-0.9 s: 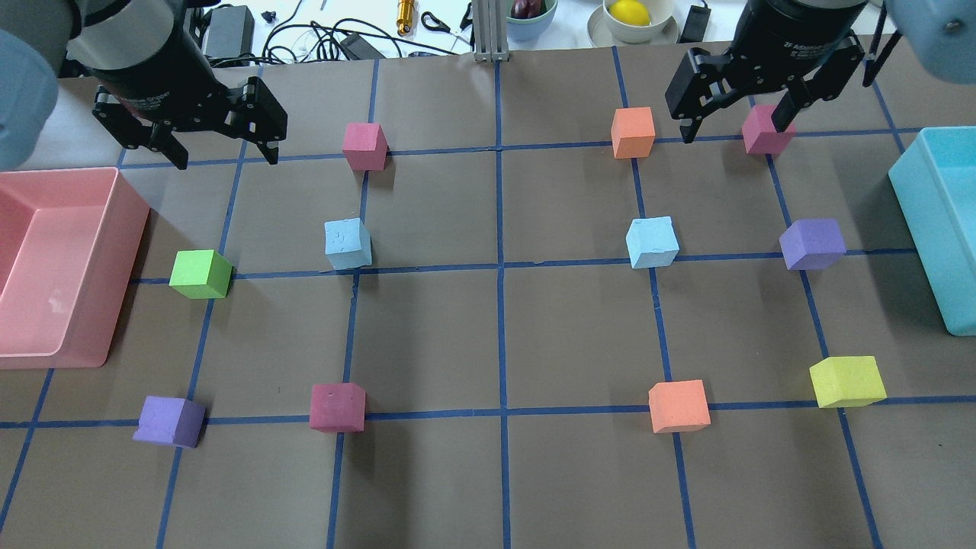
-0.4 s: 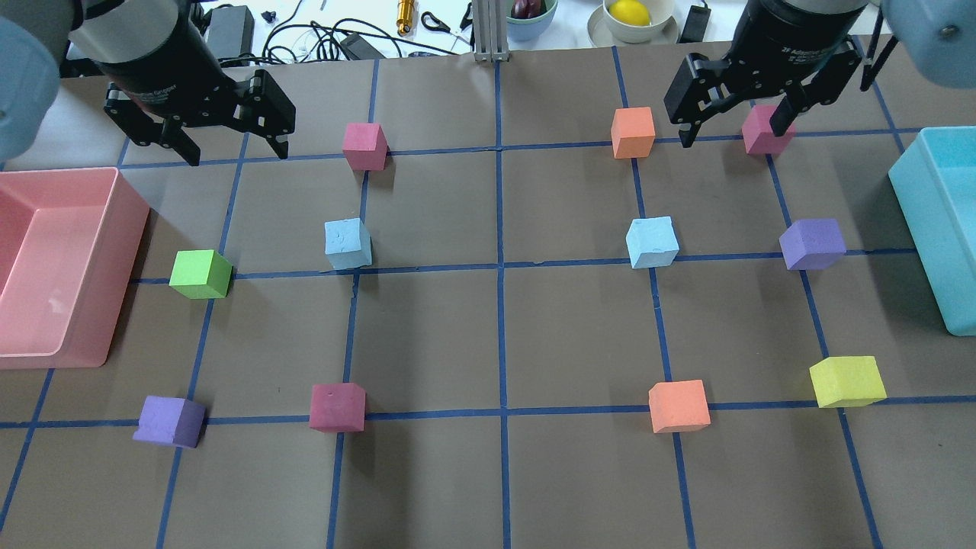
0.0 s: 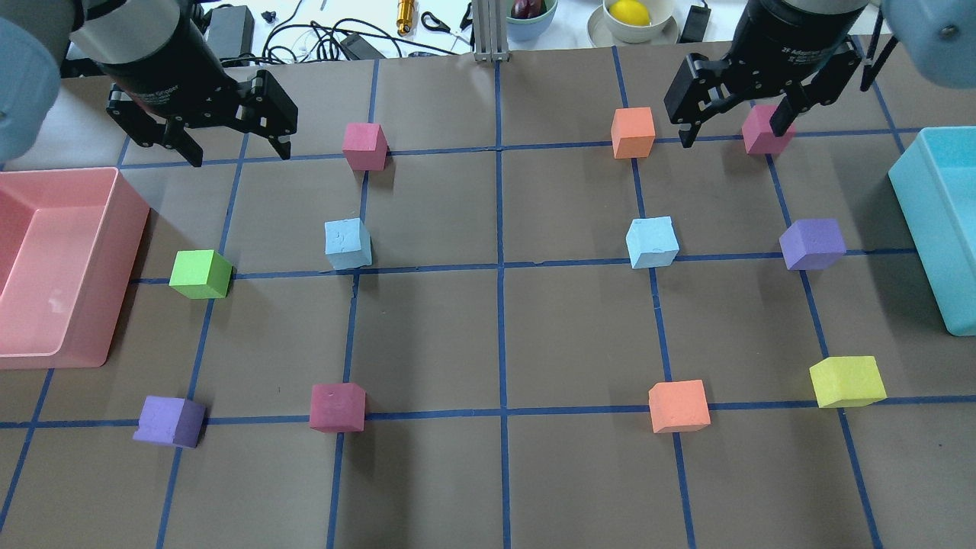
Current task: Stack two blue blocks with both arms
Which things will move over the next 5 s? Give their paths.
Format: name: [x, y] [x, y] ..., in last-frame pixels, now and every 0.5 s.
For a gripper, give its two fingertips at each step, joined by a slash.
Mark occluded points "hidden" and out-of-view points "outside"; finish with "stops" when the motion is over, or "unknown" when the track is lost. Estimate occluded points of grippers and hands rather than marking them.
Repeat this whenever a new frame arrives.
light blue block: [653, 242] [653, 242] [653, 242] [636, 235] [598, 218] [520, 231] [503, 247] stops
light blue block: [348, 244] [348, 244] [348, 244] [348, 244] [348, 244] [348, 244] [348, 244] [348, 239] [387, 212] [446, 207] [490, 219]
robot's left gripper: [211, 162]/[291, 154] [211, 165]/[292, 157] [225, 177]/[301, 170] [262, 207]/[328, 200] [290, 213]/[348, 204] [312, 230]/[365, 220] [322, 250]/[372, 241] [333, 247]/[365, 241] [367, 215]/[395, 209] [433, 203]/[463, 196] [479, 223]/[509, 215]
robot's right gripper: [689, 137]/[773, 128] [655, 180]/[721, 173] [632, 236]/[685, 228] [638, 255]/[671, 249] [578, 224]/[611, 221] [501, 243]/[532, 241] [489, 263]/[522, 260] [486, 199]/[545, 195] [588, 118]/[664, 111] [688, 159]/[768, 151] [688, 149]/[770, 144]

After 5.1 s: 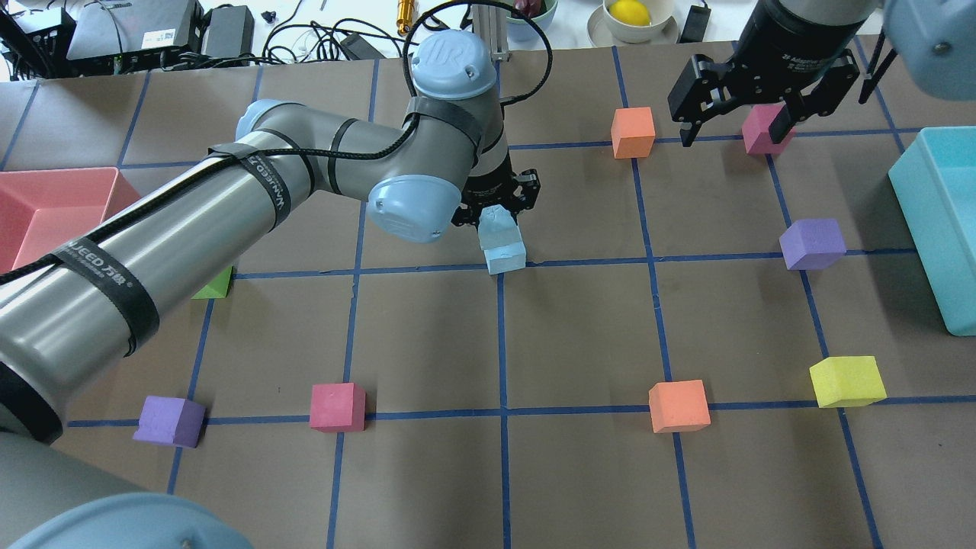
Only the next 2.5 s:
robot's left gripper: [482, 227]/[512, 219] [483, 235]/[513, 228] [485, 238]/[514, 230] [478, 228]/[528, 214] [424, 194]/[484, 178] [255, 147]/[322, 141]

